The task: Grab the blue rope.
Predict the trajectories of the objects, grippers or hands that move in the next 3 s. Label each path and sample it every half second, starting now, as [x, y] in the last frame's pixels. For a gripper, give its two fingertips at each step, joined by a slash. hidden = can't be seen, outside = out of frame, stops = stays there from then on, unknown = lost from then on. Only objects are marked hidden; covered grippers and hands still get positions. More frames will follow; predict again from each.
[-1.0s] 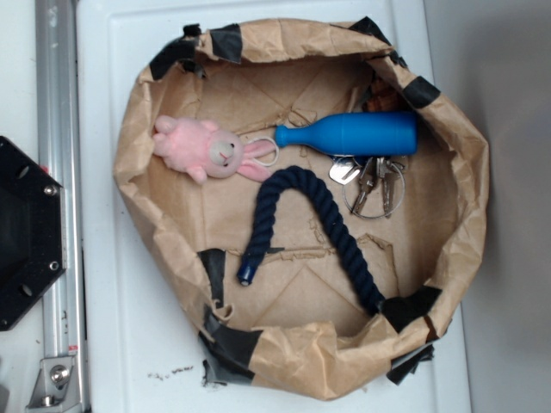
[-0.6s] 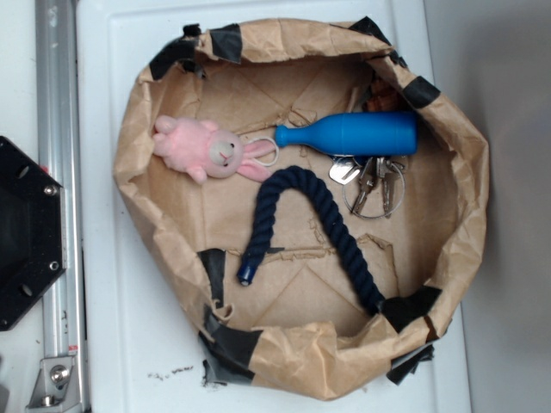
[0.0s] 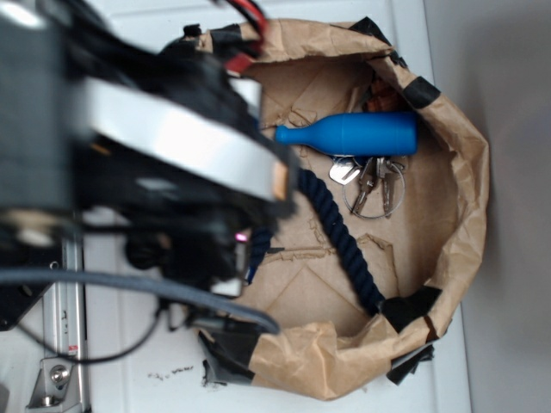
dark blue rope: [312, 225] [312, 225] [312, 225] [308, 214] [303, 194] [298, 175] [294, 163]
black robot gripper: [250, 96]/[231, 287] [322, 158]/[317, 259] [350, 214]/[341, 274] [353, 216]/[344, 256] [338, 181]/[331, 216] [324, 146]/[319, 175] [315, 126]/[312, 151]

